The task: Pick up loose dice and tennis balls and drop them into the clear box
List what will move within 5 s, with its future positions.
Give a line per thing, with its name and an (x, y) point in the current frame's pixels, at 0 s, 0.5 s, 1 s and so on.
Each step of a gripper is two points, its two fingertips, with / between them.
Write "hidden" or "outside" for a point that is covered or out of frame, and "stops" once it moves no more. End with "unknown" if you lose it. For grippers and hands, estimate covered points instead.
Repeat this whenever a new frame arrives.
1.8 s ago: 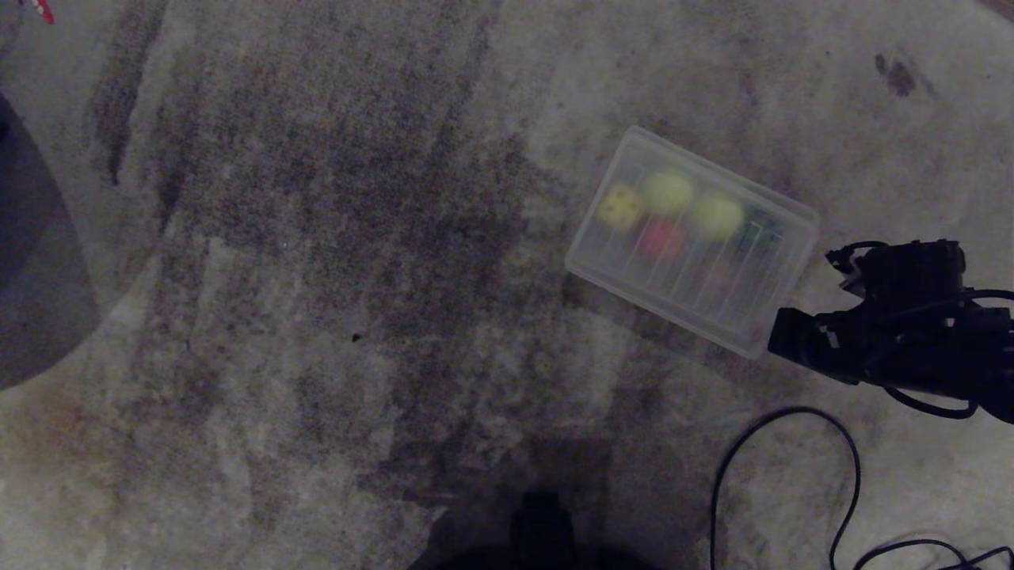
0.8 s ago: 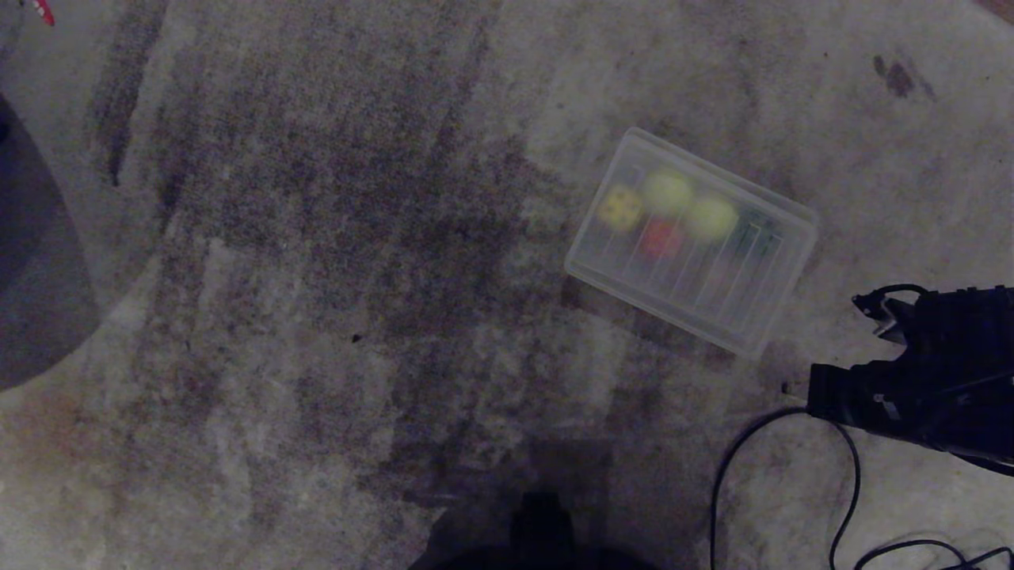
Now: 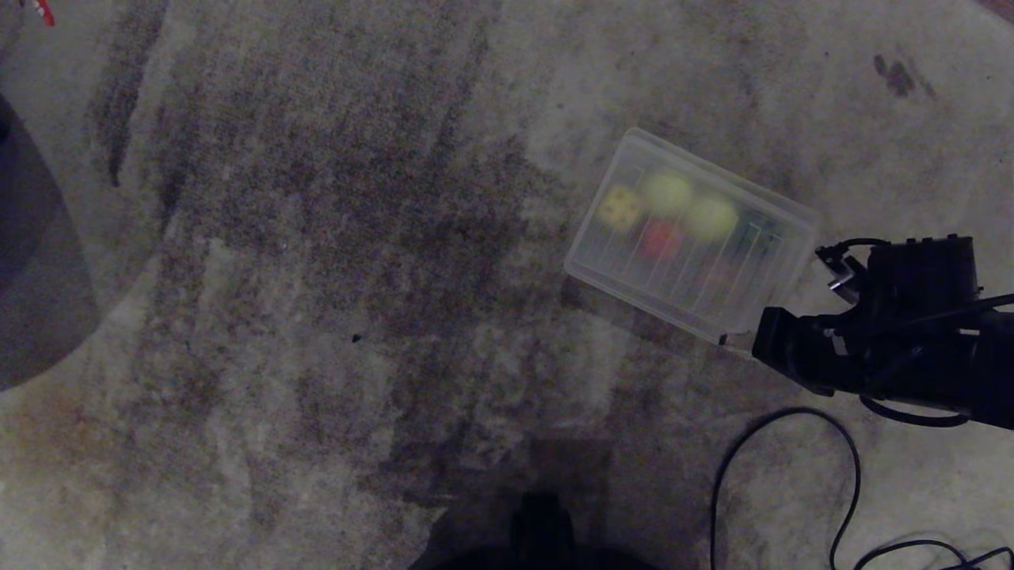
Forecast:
robot's right gripper: (728, 355)/(729, 356) (705, 367)/(706, 367) (706, 367)/(707, 367) (711, 353)/(712, 353) (714, 360)/(715, 361) (769, 389)/(770, 390) (956, 504)/(958, 504) outside outside stops

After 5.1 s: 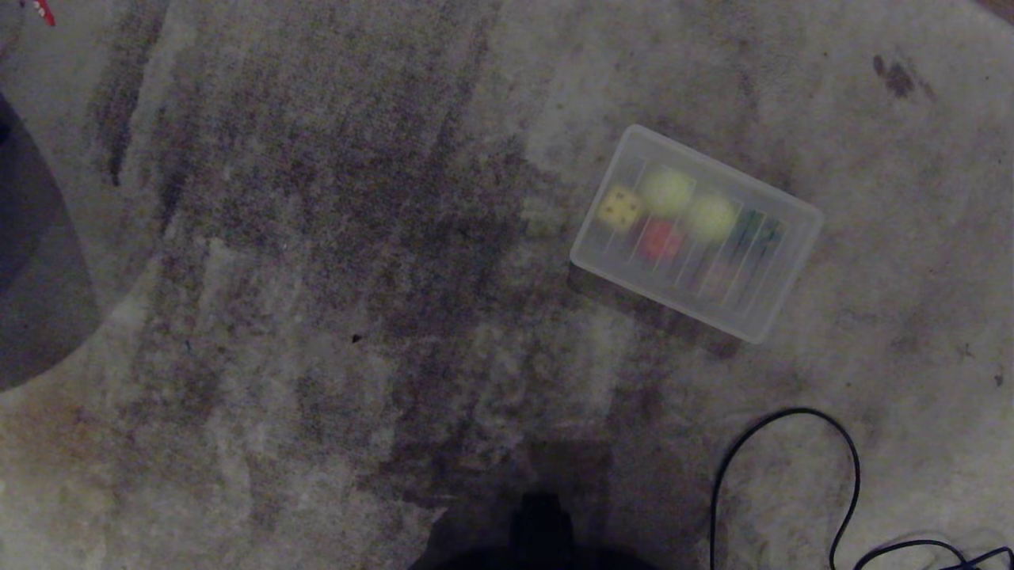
clear plastic box lid: (697, 233) (685, 245) (668, 267) (654, 287) (643, 307) (634, 327) (628, 348) (623, 369) (618, 389) (615, 412) (613, 435)

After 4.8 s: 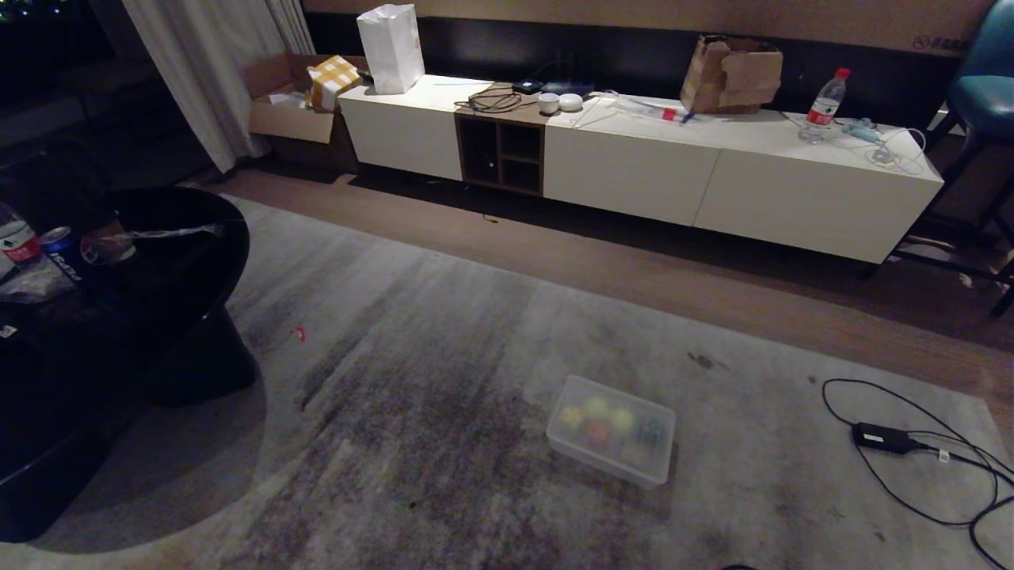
clear plastic box lid: (613, 426) (612, 448) (646, 464) (683, 480) (773, 523) hidden hidden hidden hidden hidden hidden

